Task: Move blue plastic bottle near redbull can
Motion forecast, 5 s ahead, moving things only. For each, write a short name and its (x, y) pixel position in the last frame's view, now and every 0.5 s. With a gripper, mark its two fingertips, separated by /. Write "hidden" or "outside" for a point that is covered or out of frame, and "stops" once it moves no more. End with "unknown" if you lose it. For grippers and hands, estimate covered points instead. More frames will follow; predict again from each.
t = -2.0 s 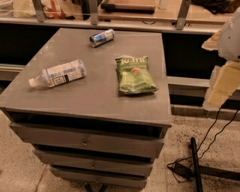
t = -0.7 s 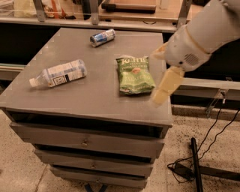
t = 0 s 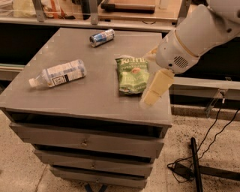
clear plastic bottle with blue-white label: (60, 74) (60, 74) (60, 74) (60, 74) (60, 74) (60, 74) (60, 74) (59, 74) (59, 75) (62, 75) (71, 76)
robot gripper: (144, 105)/(143, 57) (135, 106)/(137, 59) (117, 102)/(121, 58) (101, 95)/(107, 55) (91, 89)/(99, 51) (85, 87)/(91, 52) (78, 85)/(84, 52) (78, 83)/(81, 56) (77, 81)/(79, 60) (79, 80)/(80, 64) (87, 82)/(89, 66)

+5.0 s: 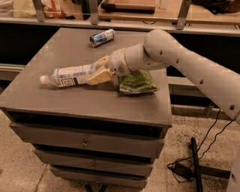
clear plastic bottle with blue-white label: (71, 76) (82, 72) (93, 66) (104, 60) (112, 51) (114, 51) (114, 49) (114, 47) (114, 46) (116, 44) (117, 44)
robot gripper: (87, 82)/(89, 66) (96, 80)/(99, 64) (104, 75)/(108, 61) (112, 69)/(116, 56) (117, 61)/(121, 49) (117, 59)/(122, 47) (117, 57)/(123, 45) (118, 54)/(123, 43) (118, 54)/(123, 42) (121, 52)/(126, 41) (120, 56)/(129, 39)

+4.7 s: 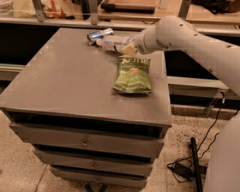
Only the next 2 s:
green jalapeño chip bag: (133, 75) (136, 81) (137, 84) stops
robot gripper: (121, 52)/(126, 40) (120, 58)/(130, 38) (123, 59)/(140, 37) (129, 58)/(152, 36) (136, 57)/(165, 36)

